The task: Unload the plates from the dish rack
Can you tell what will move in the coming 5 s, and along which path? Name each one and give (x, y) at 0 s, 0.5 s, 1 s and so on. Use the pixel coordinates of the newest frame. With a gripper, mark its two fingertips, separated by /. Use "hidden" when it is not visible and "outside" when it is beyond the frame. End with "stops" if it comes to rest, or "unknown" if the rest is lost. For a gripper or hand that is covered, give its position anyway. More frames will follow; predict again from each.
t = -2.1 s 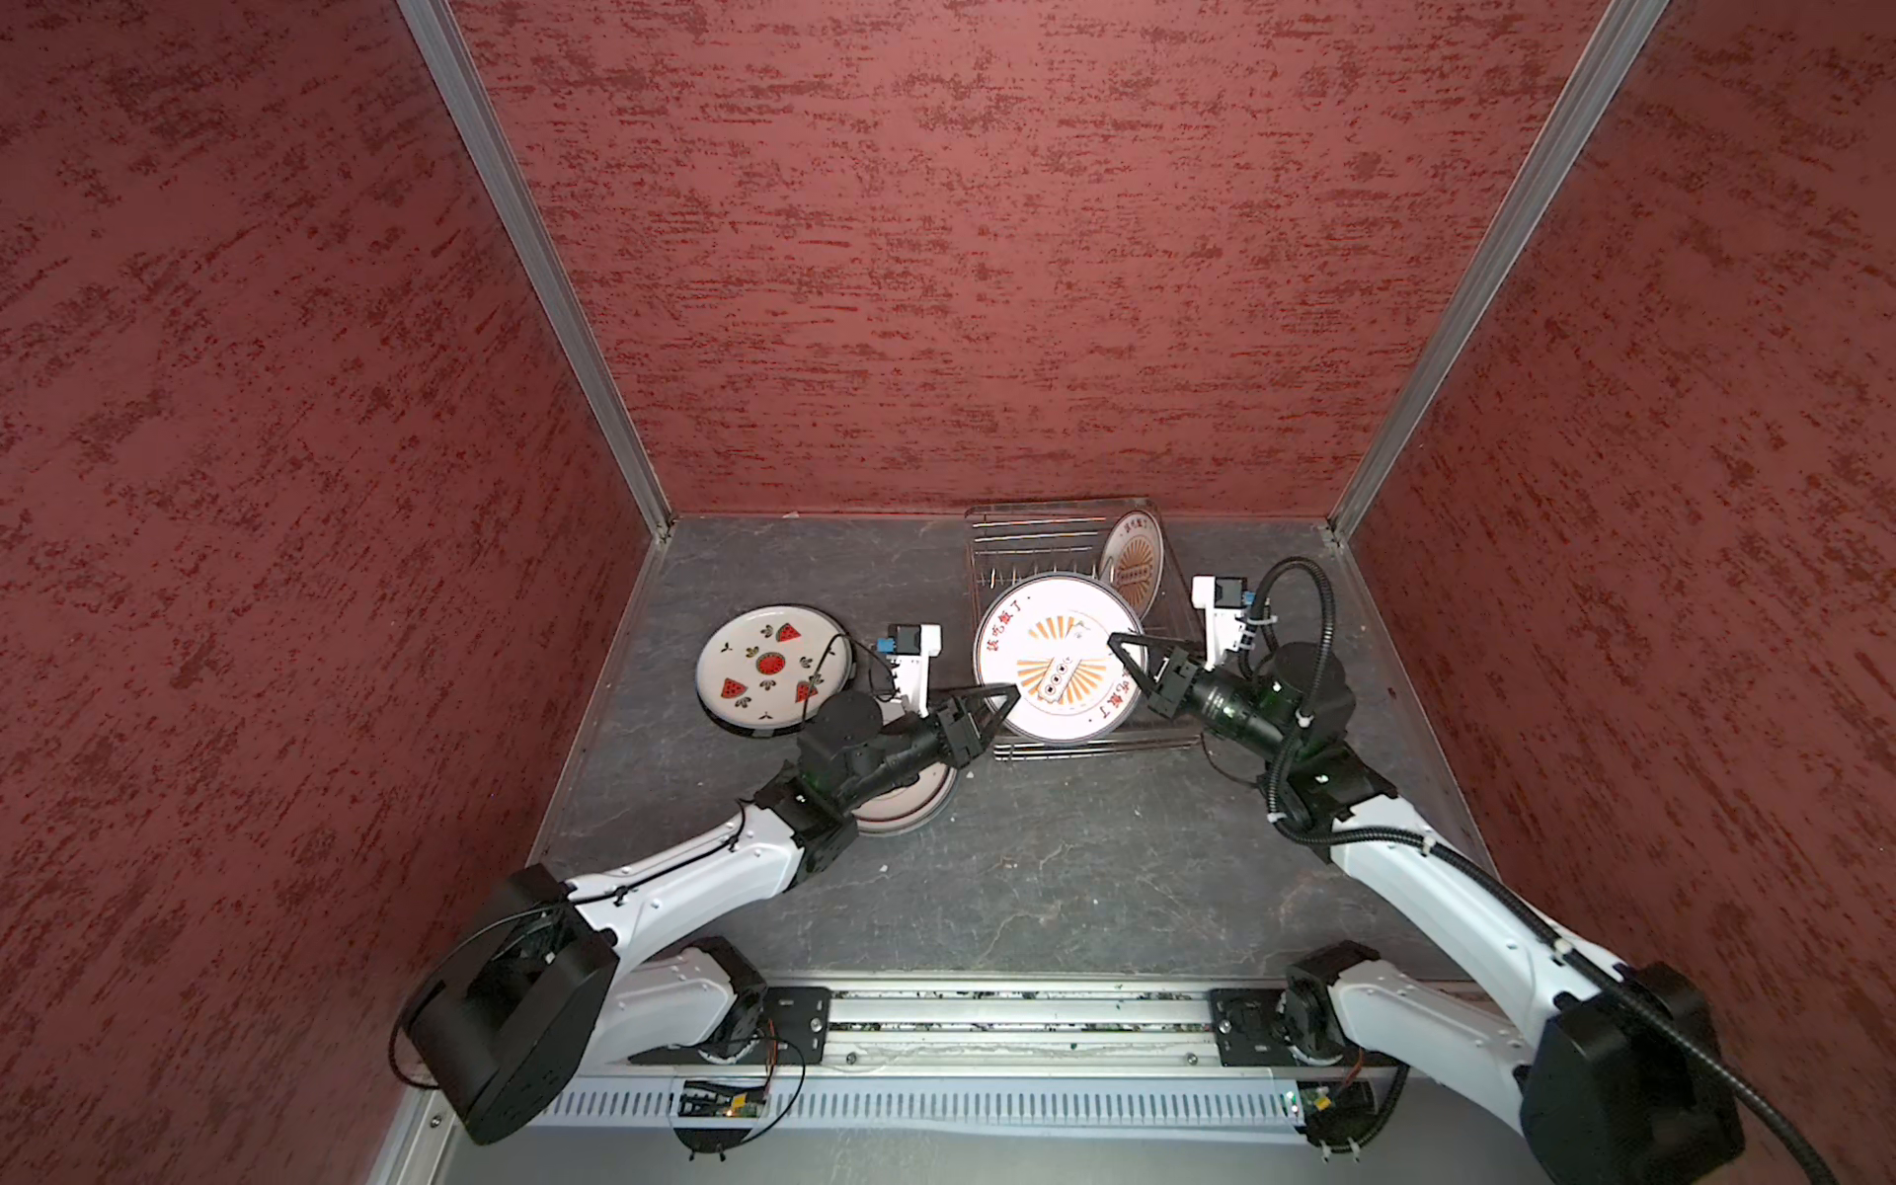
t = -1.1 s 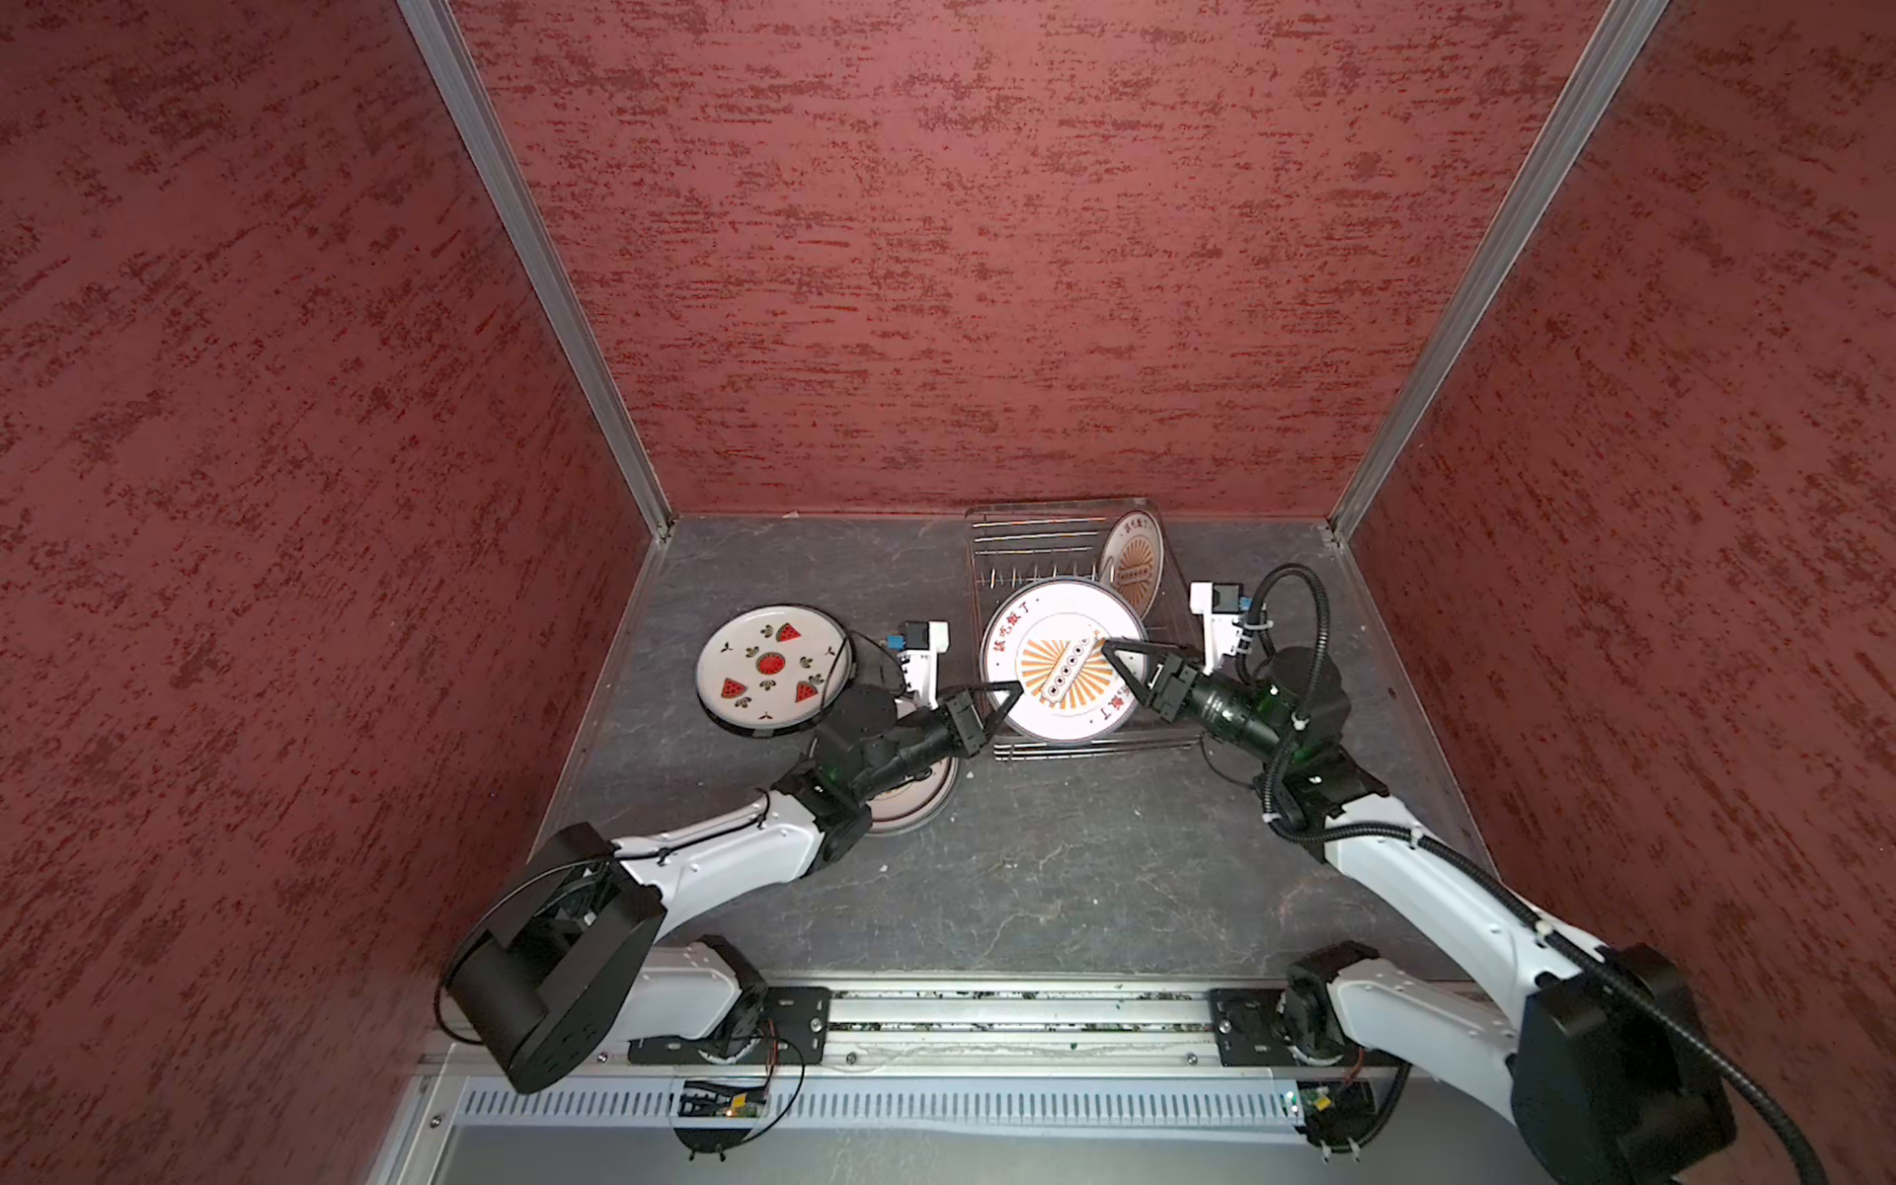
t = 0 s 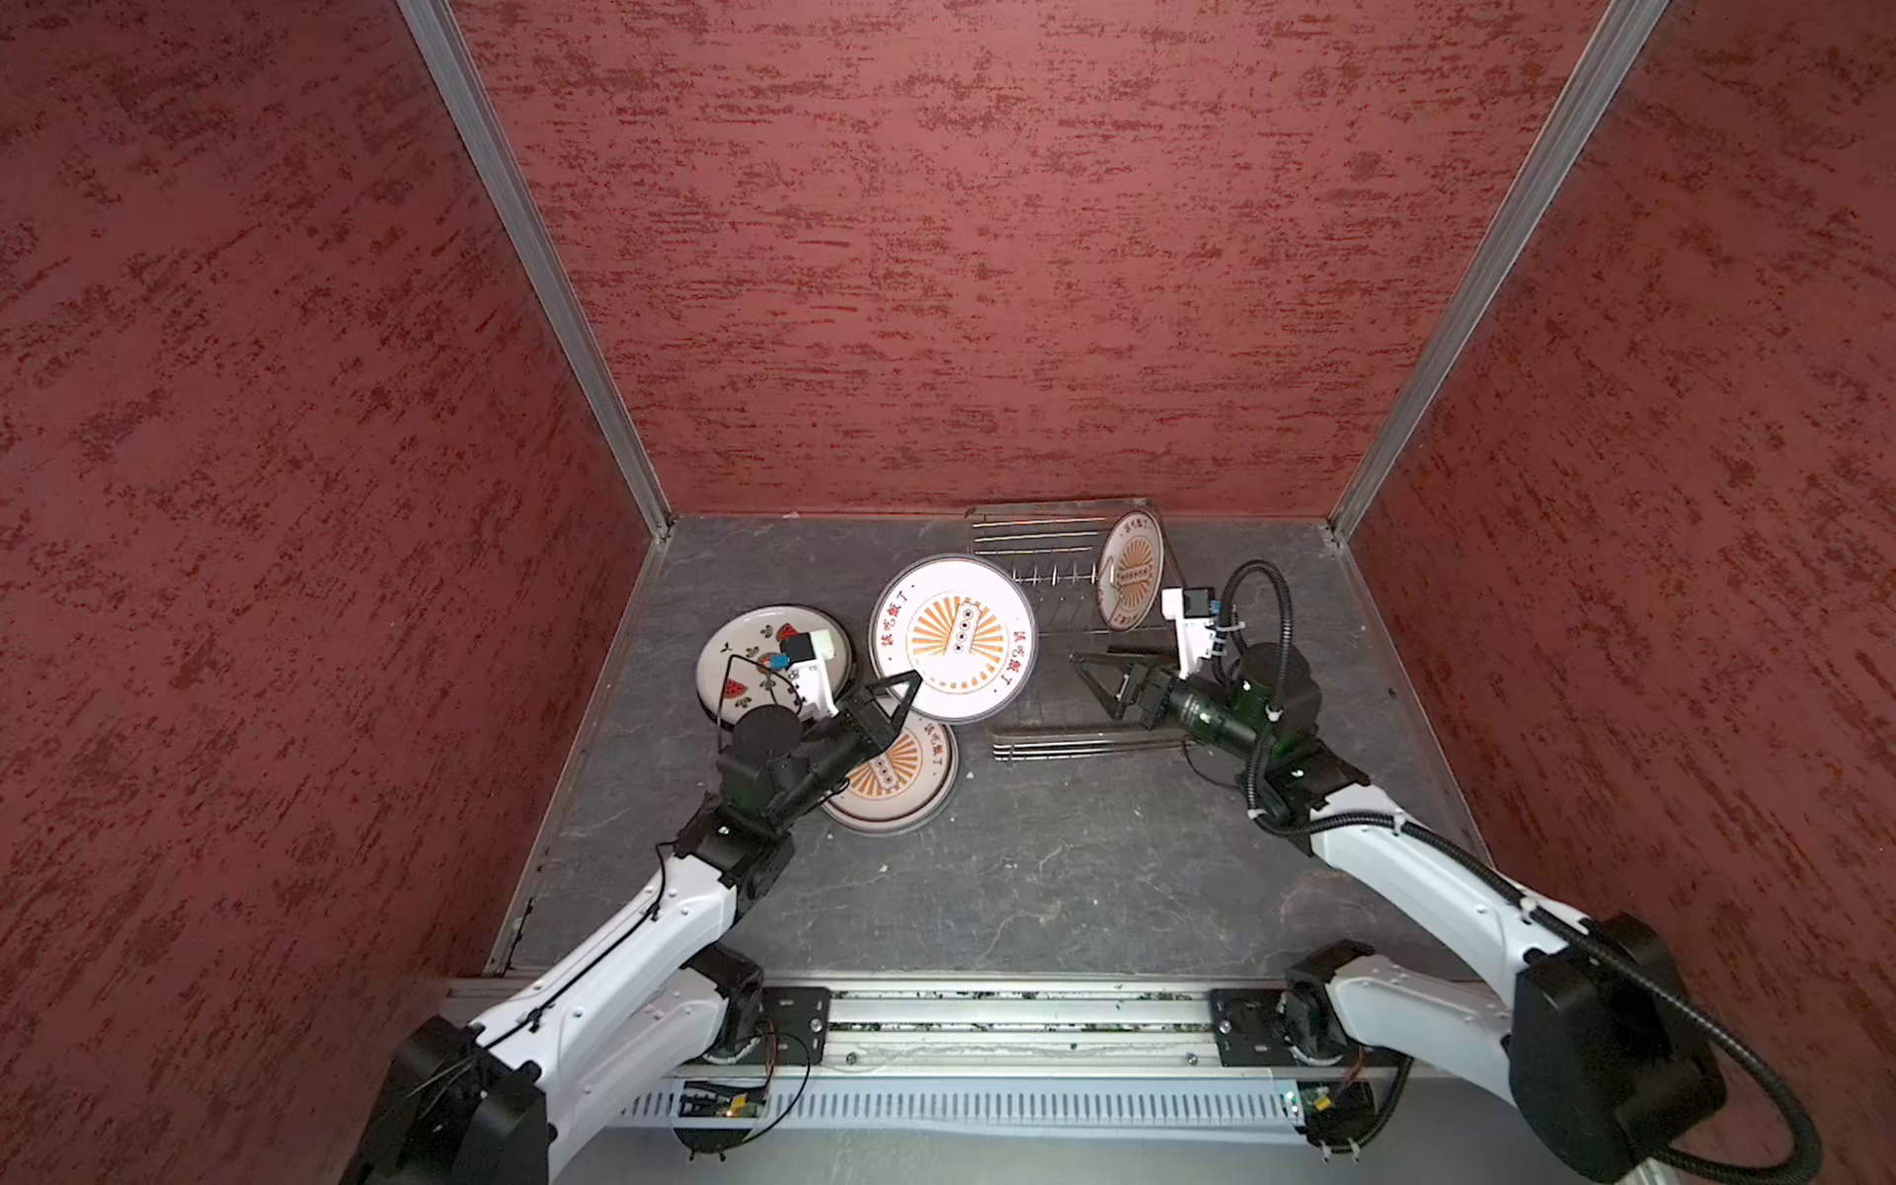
white plate with orange sunburst: (954, 637) (912, 669) (884, 702) (871, 736) (874, 758) stops
robot's left gripper: (916, 678)/(919, 676) (872, 704)/(875, 701) (843, 736)/(845, 732) (844, 776)/(846, 772) (844, 795)/(846, 791) (839, 812)/(853, 779) (840, 816)/(862, 776) (841, 817)/(872, 766) (826, 822)/(861, 762) (850, 756)/(891, 711) (968, 655)/(1015, 650)
robot's right gripper: (1071, 661)/(1104, 652) (1004, 688)/(1044, 659) (962, 686)/(1011, 654) (940, 706)/(989, 672) (928, 706)/(979, 671) (931, 703)/(983, 669) (933, 705)/(986, 671) (935, 703)/(989, 670) (947, 697)/(1003, 665) (1022, 623)/(1089, 609) (1121, 511)/(1188, 524)

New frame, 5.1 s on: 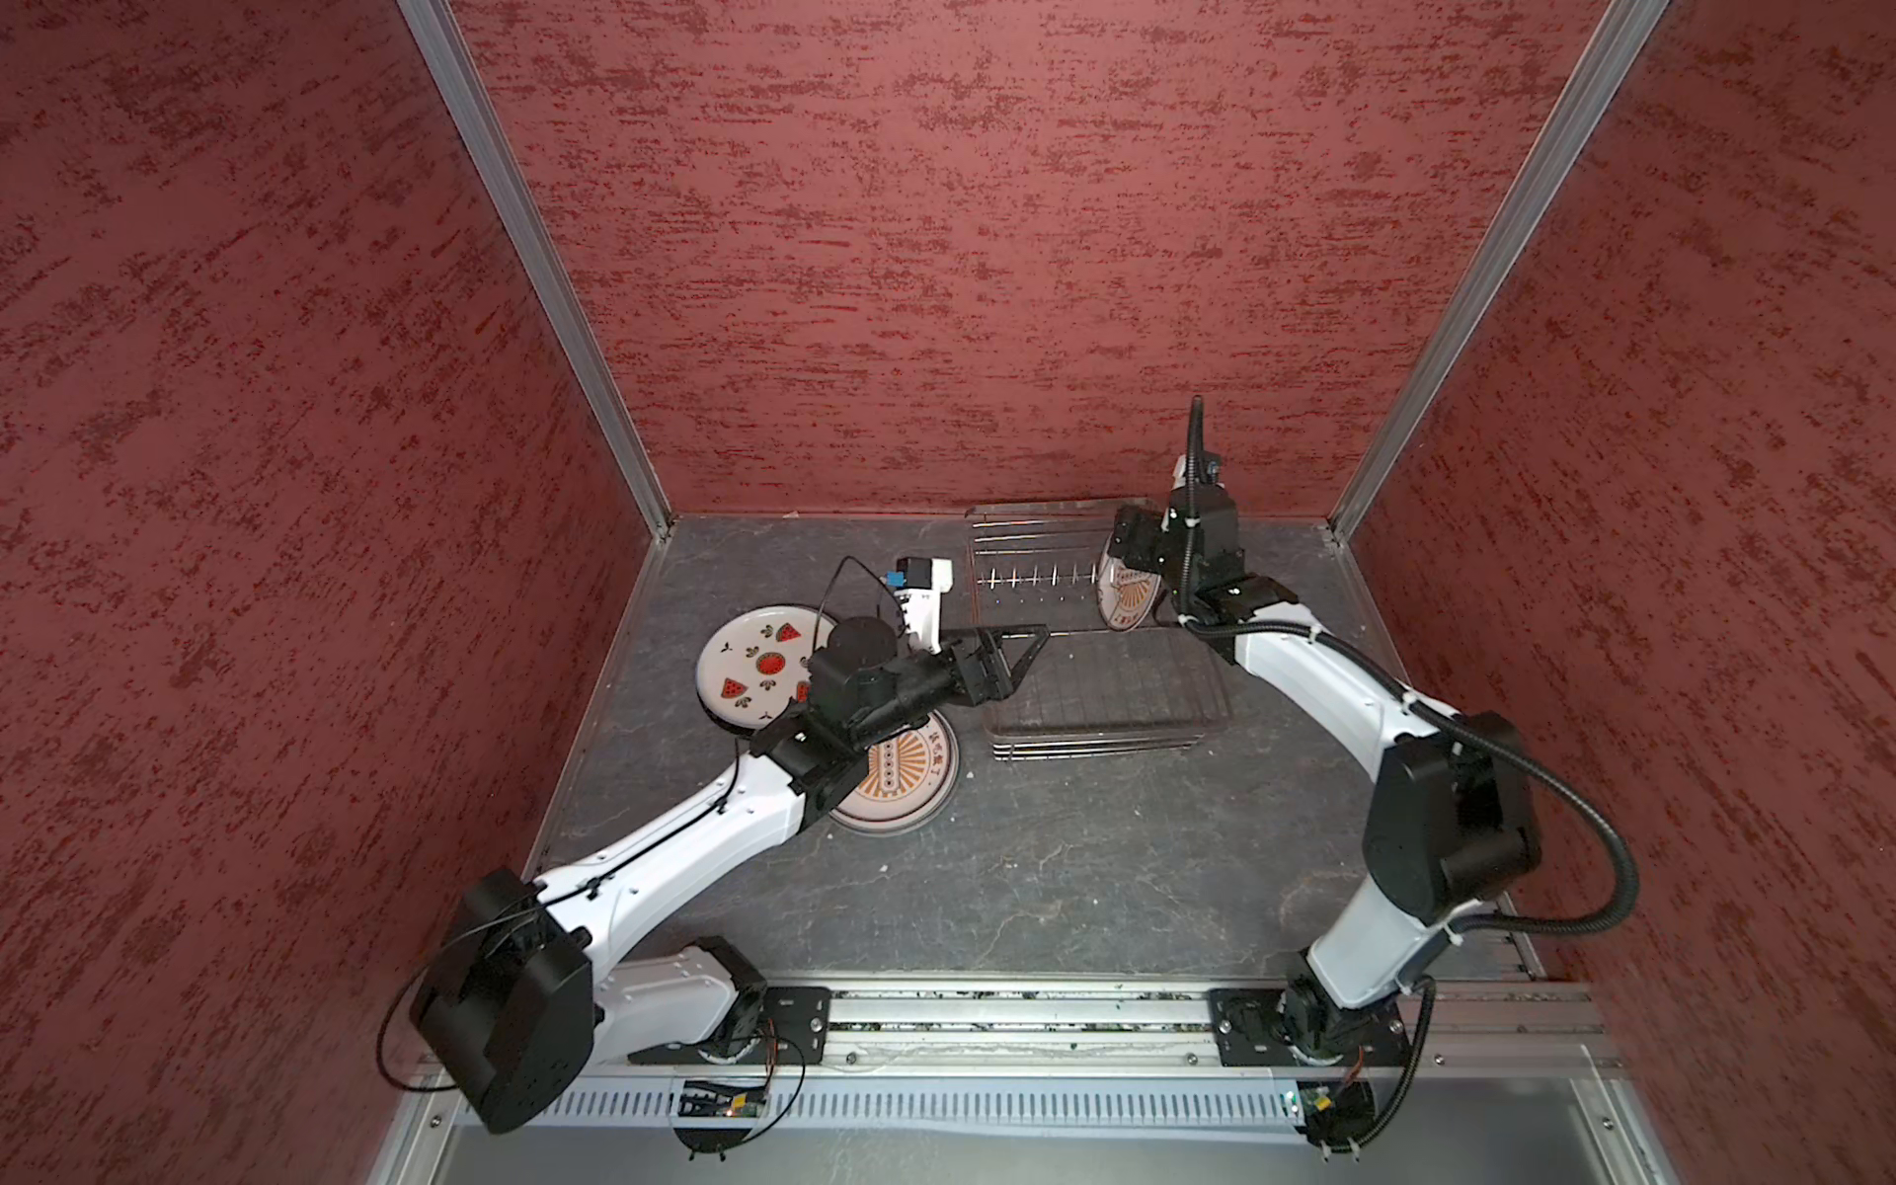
white plate with orange sunburst: (1132, 569) (1132, 569) (1132, 569) (1132, 569) (1130, 569) (1126, 569) (1138, 569) (1132, 578) (1097, 595) (1048, 639) (1036, 659)
robot's left gripper: (997, 633)/(1044, 632) (1028, 639)/(1076, 637) (1034, 639)/(1082, 636) (1037, 636)/(1085, 633) (1035, 632)/(1081, 627) (1037, 635)/(1083, 630) (1032, 633)/(1078, 627) (1012, 637)/(1058, 634) (958, 649)/(998, 645) (959, 670)/(986, 671) (972, 679)/(980, 677)
robot's right gripper: (1119, 513)/(1181, 526) (1140, 526)/(1173, 531) (1150, 525)/(1166, 527) (1155, 535)/(1165, 536) (1158, 535)/(1165, 535) (1162, 538)/(1165, 538) (1173, 535)/(1177, 535) (1204, 532)/(1208, 532) (1165, 565)/(1168, 565) (1101, 611)/(1103, 611) (1089, 624)/(1091, 623)

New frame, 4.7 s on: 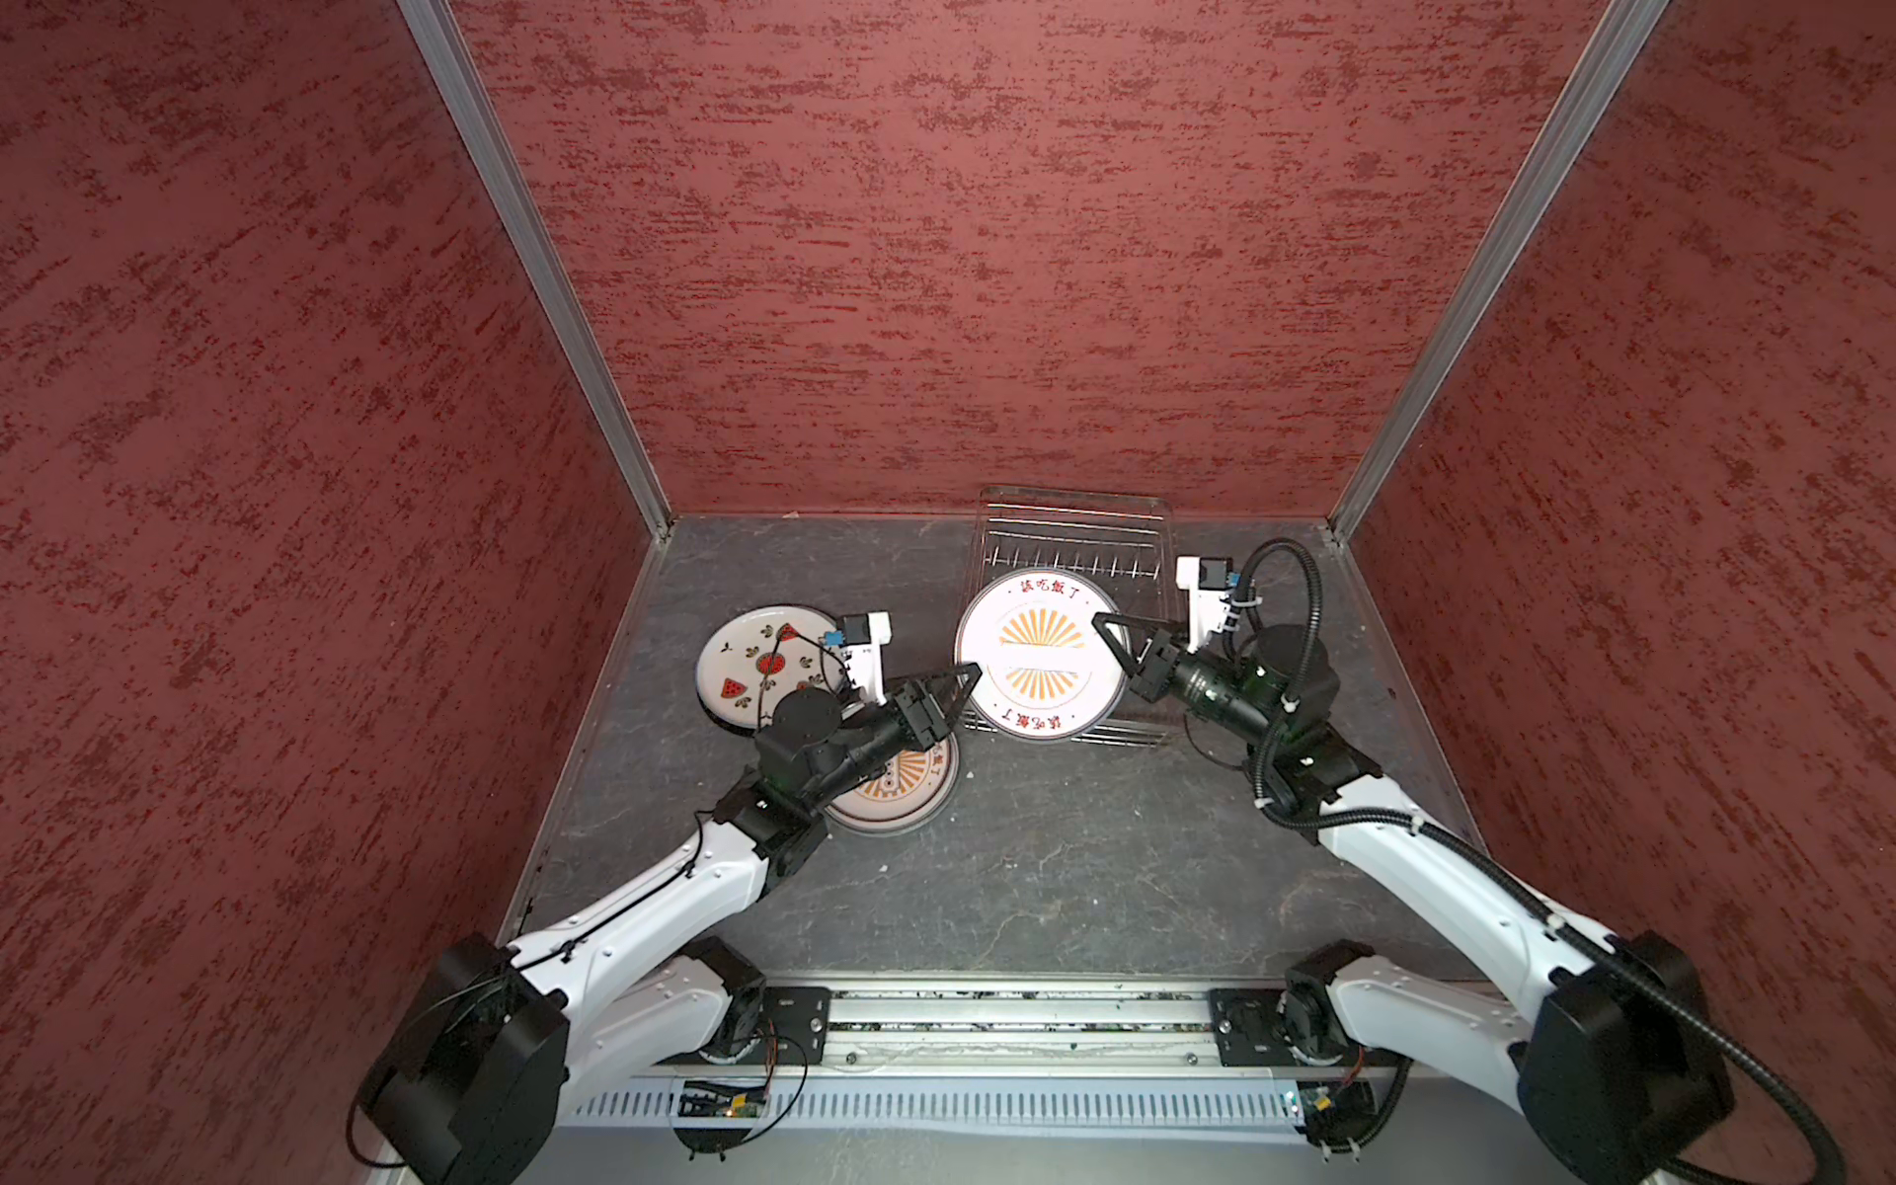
white plate with orange sunburst: (1040, 652) (1034, 664) (1007, 657) (980, 651) (932, 662) (870, 684) (849, 721) (870, 754) stops
robot's left gripper: (960, 672)/(979, 670) (978, 683)/(982, 682) (983, 687)/(985, 686) (960, 682)/(962, 681) (874, 683)/(876, 682) (820, 720)/(822, 717) (811, 760)/(812, 756) (831, 795)/(833, 791) (835, 797)/(841, 782) (836, 808)/(850, 775) (833, 816)/(852, 772)
robot's right gripper: (1095, 618)/(1096, 617) (1085, 628)/(1086, 628) (1081, 631)/(1089, 629) (1065, 641)/(1095, 629) (1027, 660)/(1064, 642) (972, 690)/(1020, 660) (952, 701)/(1004, 666) stops

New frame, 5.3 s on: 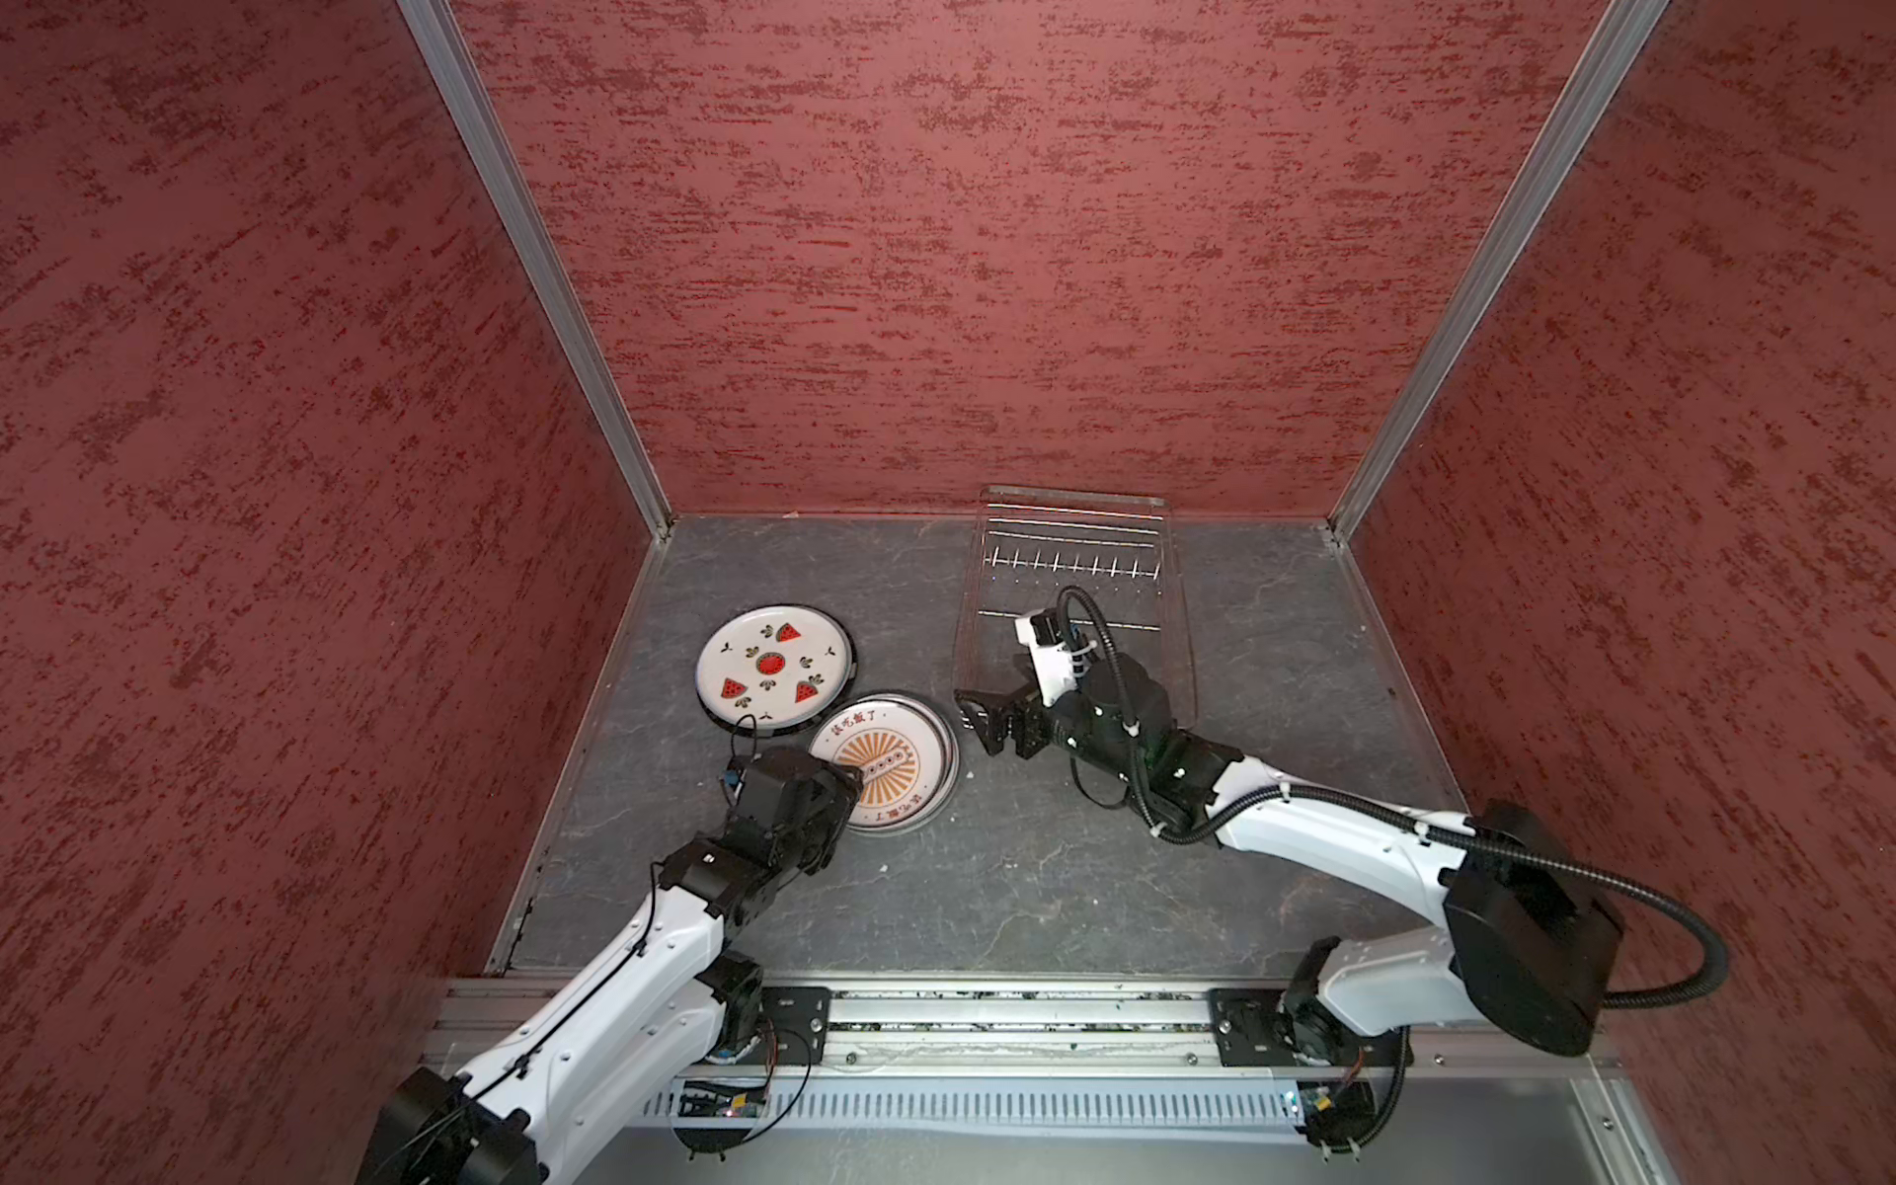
robot's left gripper: (839, 817)/(860, 773) (842, 815)/(865, 771) (844, 813)/(868, 769) (831, 805)/(859, 752) (810, 791)/(837, 731) (824, 794)/(853, 736) (824, 790)/(855, 731) (798, 774)/(833, 709) (709, 665)/(769, 619) (669, 691)/(740, 653) (692, 680)/(762, 652)
robot's right gripper: (956, 696)/(1011, 663) (956, 696)/(1012, 664) (957, 698)/(1013, 665) (959, 697)/(1016, 666) (979, 689)/(1039, 659) (991, 689)/(1051, 661) (992, 688)/(1053, 660) (1002, 682)/(1066, 657) (1201, 591)/(1279, 613) (1276, 656)/(1350, 681) (1264, 663)/(1335, 684)

